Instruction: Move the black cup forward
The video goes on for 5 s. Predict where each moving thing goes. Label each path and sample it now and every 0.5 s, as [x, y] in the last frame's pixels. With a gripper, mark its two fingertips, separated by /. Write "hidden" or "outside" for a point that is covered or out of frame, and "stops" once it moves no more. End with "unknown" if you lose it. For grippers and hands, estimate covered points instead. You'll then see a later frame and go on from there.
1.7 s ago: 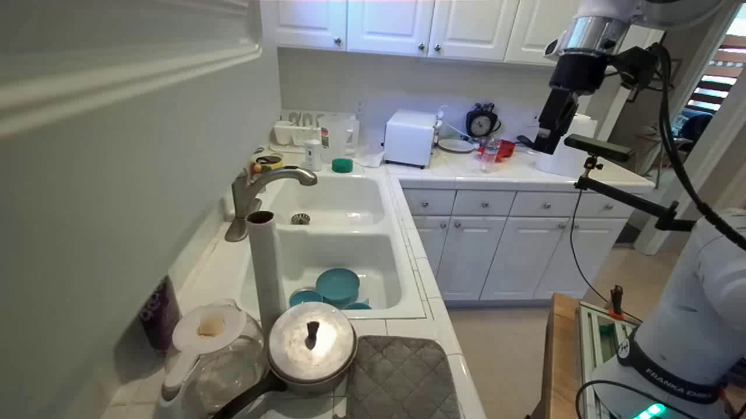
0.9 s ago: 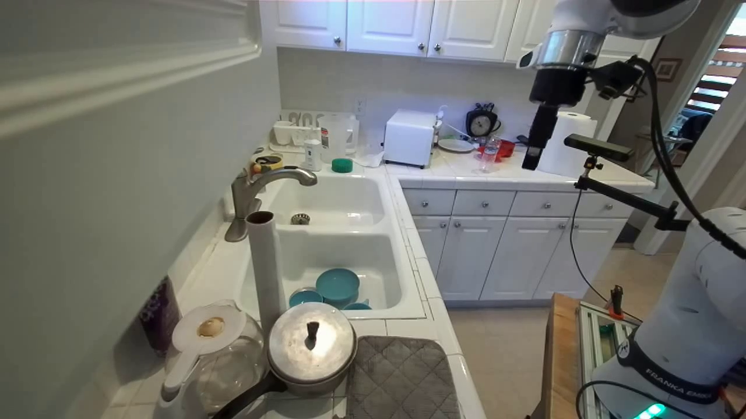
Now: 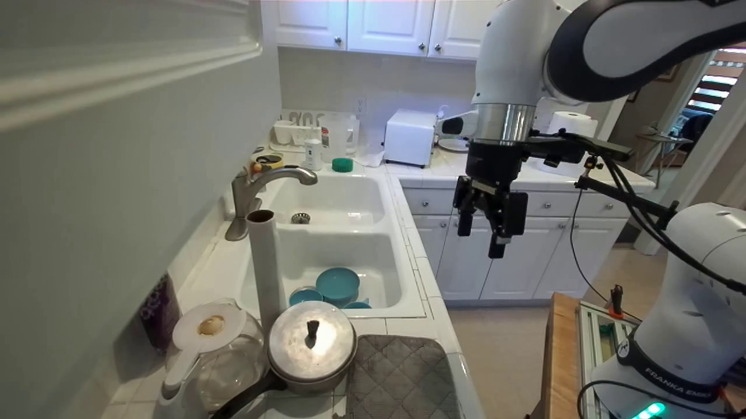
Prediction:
gripper: [465, 236]/[493, 256] [429, 273]/[469, 299] [393, 297]/[438, 330] [390, 297]/[435, 330] [352, 343]/[404, 378] [283, 381]/outside [226, 410]/outside [224, 409]/outside outside outside outside

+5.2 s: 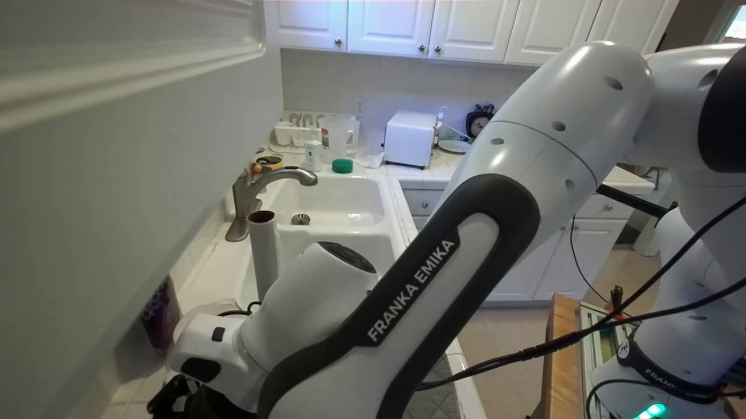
gripper: outside outside outside outside outside outside outside outside outside [254, 398]/[255, 401] [283, 412]/[285, 416]

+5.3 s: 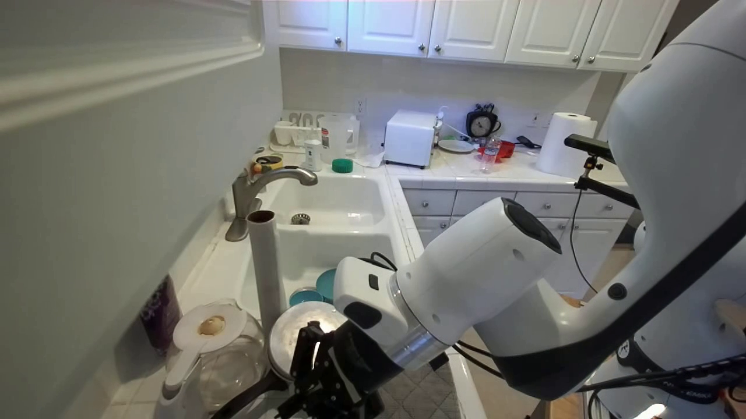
gripper: [283, 412]/[285, 415] [283, 412]/[285, 415] [283, 412]/[285, 415] [283, 412]/[285, 415] [287, 415]/[288, 418] outside outside outside outside outside outside

